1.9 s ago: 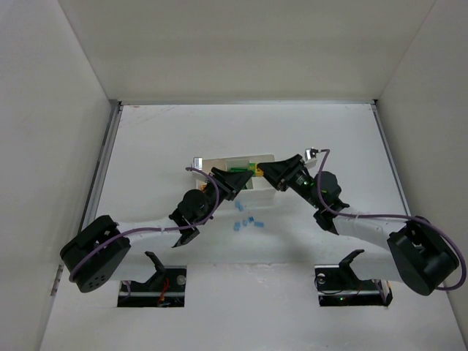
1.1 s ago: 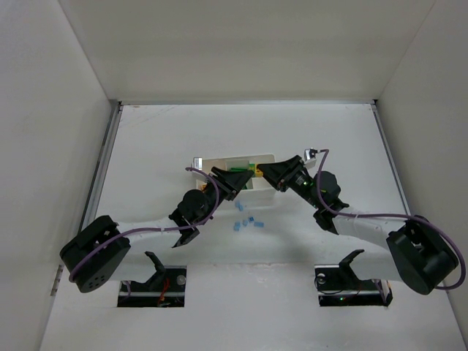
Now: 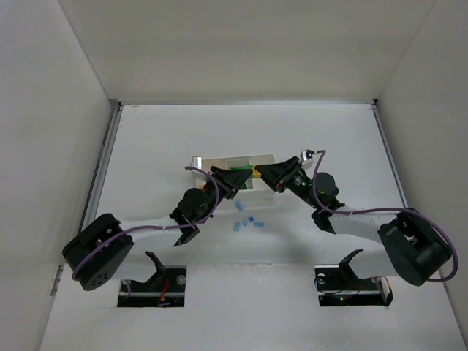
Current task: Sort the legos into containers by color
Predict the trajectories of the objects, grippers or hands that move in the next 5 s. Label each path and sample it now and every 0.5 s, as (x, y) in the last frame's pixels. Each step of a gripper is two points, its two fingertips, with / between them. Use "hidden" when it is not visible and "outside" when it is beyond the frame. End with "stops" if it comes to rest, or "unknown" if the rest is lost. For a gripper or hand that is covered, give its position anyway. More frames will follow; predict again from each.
small green lego: (249, 169) (211, 162) (196, 166) (213, 169) hidden hidden (233, 181) stops
yellow lego: (257, 173) (239, 171) (222, 181) (217, 186) hidden hidden hidden (217, 186) stops
robot's left gripper: (248, 172)/(250, 169) (204, 162)/(205, 160) (194, 173)/(198, 170) (203, 172)/(209, 169) (237, 169)/(245, 168) (231, 168)/(245, 168) (235, 199)/(243, 201) (224, 219)/(232, 220) (222, 226)/(233, 228) (230, 226)/(240, 230) (233, 226)/(242, 229)
robot's right gripper: (256, 167)/(256, 171) (248, 168)/(249, 172) (214, 167)/(220, 171) (236, 167)/(239, 168) (261, 186)/(264, 187) (257, 204)/(266, 203) (252, 224)/(263, 219) (247, 220)/(256, 217) (251, 219)/(254, 217) (259, 189)/(262, 188) (259, 172)/(272, 171)

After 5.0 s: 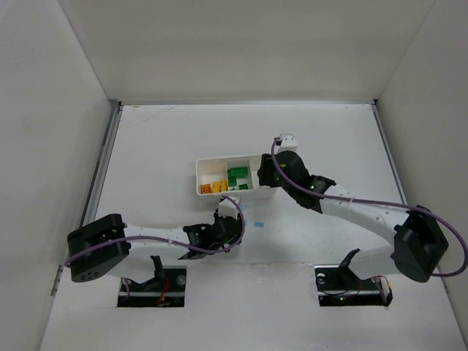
small blue lego: (245, 222) hidden hidden hidden hidden hidden hidden hidden hidden (255, 182) (255, 182)
robot's left gripper: (233, 226)/(242, 229) (237, 225)/(241, 226) (230, 211)/(235, 212) (221, 197)/(226, 198) (223, 193)/(228, 193) (226, 187)/(231, 187) (255, 172)/(260, 173) (253, 167)/(262, 169) (238, 202)/(247, 204) (234, 218)/(243, 222) (235, 217)/(242, 220)
robot's right gripper: (259, 172)/(272, 171) (256, 192)/(265, 190) (245, 224)/(254, 220) (241, 225)/(248, 222) (241, 220)/(247, 218) (247, 218)/(249, 217) (264, 207)/(266, 206) (272, 194)/(275, 194) (266, 170)/(270, 170) (261, 173)/(269, 173) (261, 191)/(267, 191)

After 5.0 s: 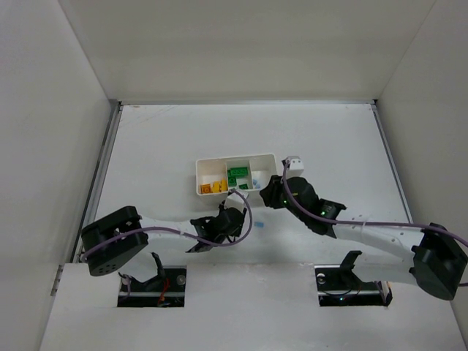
small blue lego: hidden (241, 208) hidden hidden hidden hidden hidden hidden hidden hidden (265, 185)
robot's left gripper: (235, 217)/(242, 220) (230, 211)/(234, 213) (214, 195)/(218, 195) (213, 196)/(217, 196) (234, 181)/(238, 182) (259, 168)/(267, 169) (244, 175)/(253, 177) (231, 203)/(240, 205) (229, 209)/(238, 210) (231, 207)/(240, 208) (232, 205)/(241, 206)
robot's right gripper: (261, 191)/(267, 191) (249, 211)/(258, 209) (238, 211)/(246, 209) (241, 207)/(243, 206) (254, 207)/(256, 206) (278, 203)/(280, 203) (276, 186)/(278, 186) (262, 171)/(271, 171) (261, 172)/(272, 171) (256, 172)/(274, 171) (256, 171)/(277, 171)

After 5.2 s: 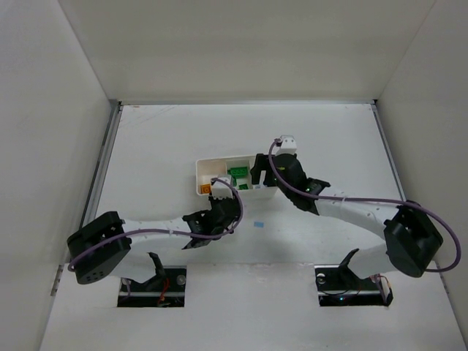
robot's left gripper: (230, 202)/(240, 203) (227, 203)/(236, 203) (223, 199)/(232, 199) (223, 196)/(232, 196) (226, 198)/(235, 198) (234, 205)/(243, 205) (237, 203)/(243, 204) (234, 202)/(239, 202) (225, 195)/(230, 196) (220, 196)/(225, 196) (221, 198)/(225, 198)
robot's right gripper: (252, 170)/(273, 169) (255, 170)/(277, 170) (253, 175)/(275, 174) (252, 177)/(273, 177) (254, 175)/(275, 174) (272, 189)/(276, 188) (268, 208)/(277, 207) (264, 221)/(276, 219) (261, 227)/(263, 226) (252, 222)/(256, 221) (254, 219)/(269, 216)

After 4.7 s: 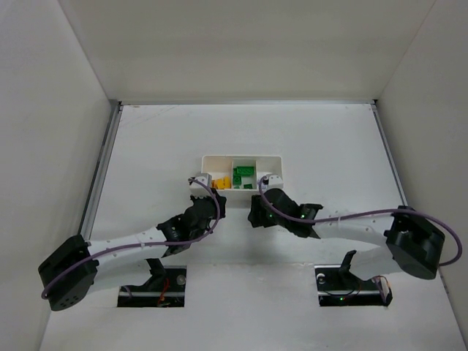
robot's left gripper: (220, 197)/(224, 197) (221, 198)/(225, 198) (220, 196)/(224, 197) (219, 195)/(223, 195) (219, 194)/(223, 194) (227, 192)/(232, 193) (248, 181)/(252, 181) (262, 168)/(272, 169) (233, 161)/(260, 163) (159, 181)/(183, 167) (140, 209)/(160, 189)
robot's right gripper: (249, 217)/(262, 214) (253, 221)/(264, 218) (254, 224)/(259, 222) (258, 223)/(260, 223) (262, 207)/(265, 206) (268, 170)/(275, 170) (281, 167)/(290, 167) (294, 176)/(303, 178) (294, 176)/(303, 178) (290, 175)/(299, 177) (296, 169)/(305, 171)

